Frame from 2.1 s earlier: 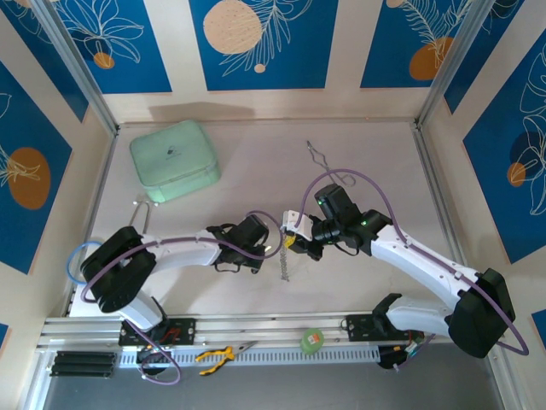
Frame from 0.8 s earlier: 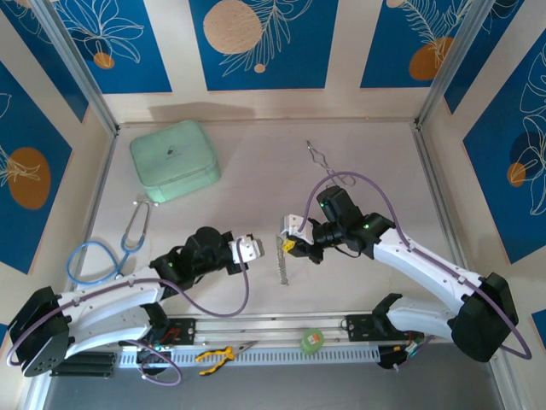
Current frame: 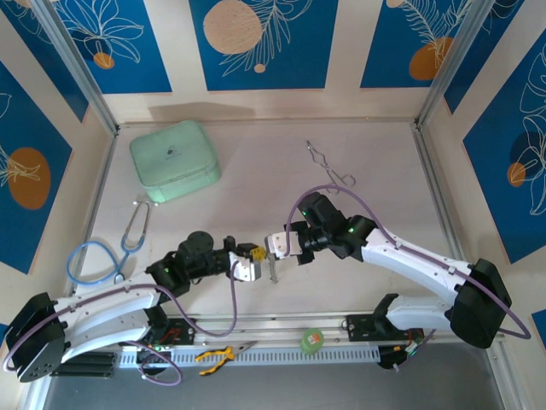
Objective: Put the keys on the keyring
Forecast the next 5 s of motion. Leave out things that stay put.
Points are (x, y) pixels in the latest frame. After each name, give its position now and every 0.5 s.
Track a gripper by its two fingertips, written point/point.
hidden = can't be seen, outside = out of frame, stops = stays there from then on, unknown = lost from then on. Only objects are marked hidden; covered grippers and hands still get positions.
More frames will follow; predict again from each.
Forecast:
robot's left gripper: (264, 251)/(264, 252) (265, 252)/(265, 252) (264, 252)/(264, 253) (264, 253)/(264, 253) (265, 253)/(265, 253) (264, 253)/(264, 253) (264, 252)/(264, 252) (263, 249)/(263, 257) (250, 236)/(255, 251) (257, 239)/(262, 251) (263, 240)/(265, 250)

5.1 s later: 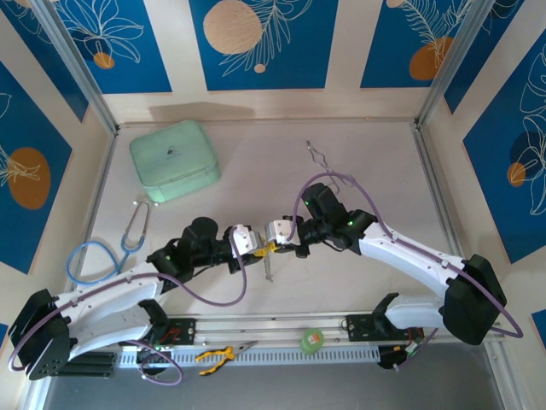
large metal keyring plate with small rings: (267, 260) (268, 261) (258, 248) (239, 248) (235, 247) (231, 247) (231, 247) (231, 247) (231, 247) (231, 250) (231, 253)
key with yellow tag: (265, 252) (265, 252) (255, 238) (240, 243) (238, 246) (236, 250) (236, 250) (236, 250) (237, 250) (235, 251) (233, 254)
robot's left gripper: (263, 240)/(266, 249) (265, 247)/(266, 248) (252, 230)/(253, 231) (236, 231)/(236, 231) (237, 242)/(237, 241) stops
robot's right gripper: (269, 246)/(269, 246) (270, 247)/(270, 247) (277, 229)/(279, 218) (249, 256)/(253, 245) (237, 257)/(243, 245) (237, 261)/(244, 249) (235, 255)/(237, 250) (244, 250)/(244, 250) (250, 258)/(254, 249) (242, 255)/(246, 245) (237, 246)/(238, 244)

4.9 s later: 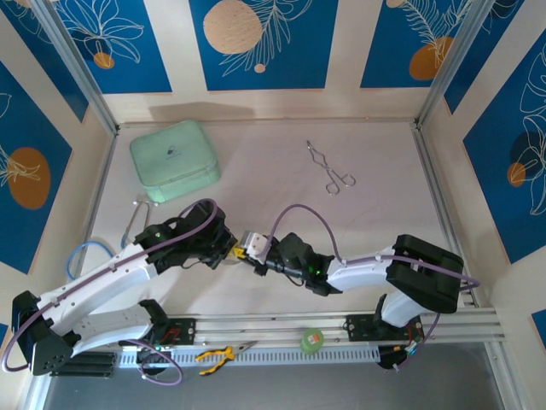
large metal keyring plate with small rings: (230, 251) (233, 259) (245, 261) (255, 263) (255, 264) stops
key with yellow tag: (233, 253) (233, 259) (244, 261) (253, 263) stops
robot's left gripper: (233, 244)/(234, 243) (223, 242)/(231, 231) (222, 219)/(231, 227) (245, 252)/(246, 258) (249, 253)/(250, 261) (251, 257)/(251, 258) (253, 257)/(253, 258) (254, 256)/(254, 258) (248, 247)/(251, 257) (253, 254)/(254, 258) (254, 254)/(254, 254)
robot's right gripper: (237, 248)/(239, 243) (238, 247)/(238, 247) (249, 250)/(249, 250) (256, 255)/(256, 255) (260, 258)/(260, 258) (257, 257)/(257, 257) (262, 260)/(262, 251) (258, 256)/(258, 256) (261, 256)/(261, 256) (259, 258)/(259, 258) (260, 259)/(261, 249)

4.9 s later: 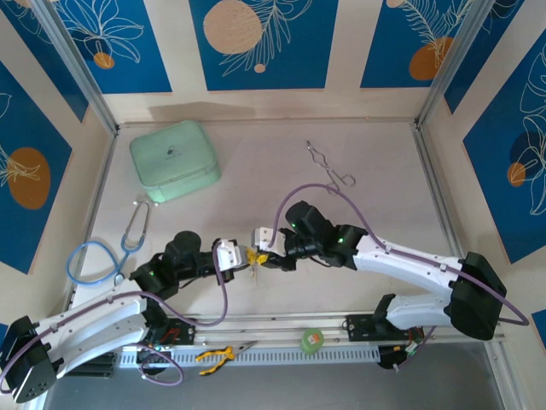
robot's right gripper: (259, 259)/(259, 254) (273, 252)/(276, 241) (271, 255)/(274, 245) (266, 256)/(267, 246) (264, 254)/(264, 250) (264, 254)/(264, 254) (265, 258)/(265, 258) (265, 258)/(265, 250) (262, 257)/(262, 257) stops

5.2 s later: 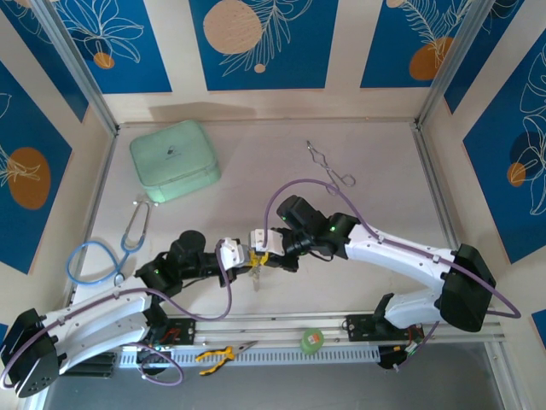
large metal keyring plate with small rings: (256, 273) (261, 272) (254, 267) (256, 264) (258, 265) (258, 266) (257, 268) (265, 267) stops
key with yellow tag: (256, 272) (258, 270) (255, 268) (256, 263) (259, 264) (259, 267) (258, 269) (264, 267) (266, 267) stops
robot's left gripper: (257, 258)/(257, 259) (256, 257)/(256, 258) (256, 253)/(256, 253) (255, 250)/(255, 250) (255, 250)/(255, 250) (256, 249)/(257, 250) (256, 247)/(256, 247) (259, 250)/(259, 250) (262, 253)/(262, 253) (263, 252)/(263, 253) (257, 241)/(262, 253)
robot's right gripper: (263, 260)/(263, 260) (268, 260)/(269, 251) (266, 258)/(266, 254) (267, 258)/(268, 248) (270, 254)/(273, 242) (263, 257)/(265, 247) (260, 259)/(261, 256) (270, 251)/(272, 240) (268, 255)/(268, 248) (267, 254)/(267, 254) (268, 249)/(268, 249)

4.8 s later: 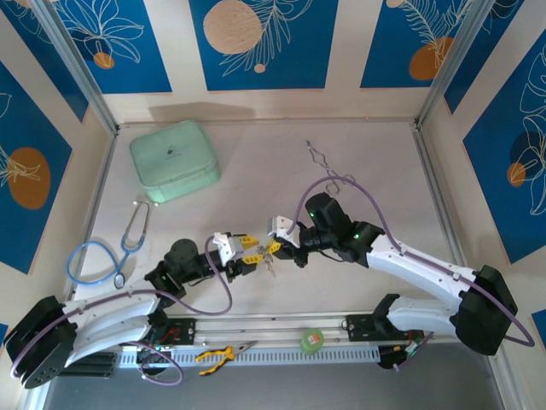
large metal keyring plate with small rings: (269, 263) (267, 267) (268, 266) (269, 265) (268, 264) (261, 264) (264, 263) (276, 257) (223, 256) (257, 252) (271, 250)
key with yellow tag: (267, 262) (265, 263) (266, 262) (267, 262) (266, 261) (262, 260) (263, 257) (263, 252) (229, 252) (281, 245) (303, 242)
robot's left gripper: (258, 243)/(262, 255) (257, 246)/(260, 254) (262, 248)/(265, 255) (264, 250)/(265, 251) (264, 247)/(264, 248) (265, 245)/(265, 245) (264, 244)/(264, 245) (255, 233)/(265, 258) (163, 203)/(198, 210) (176, 207)/(211, 212) (163, 204)/(197, 204)
robot's right gripper: (269, 250)/(269, 250) (270, 251)/(270, 251) (270, 252)/(270, 252) (270, 252)/(270, 249) (274, 256)/(275, 246) (266, 256)/(266, 254) (273, 245)/(274, 244) (277, 241)/(277, 241) (233, 235)/(233, 235) (282, 236)/(284, 231) (334, 211)/(342, 206)

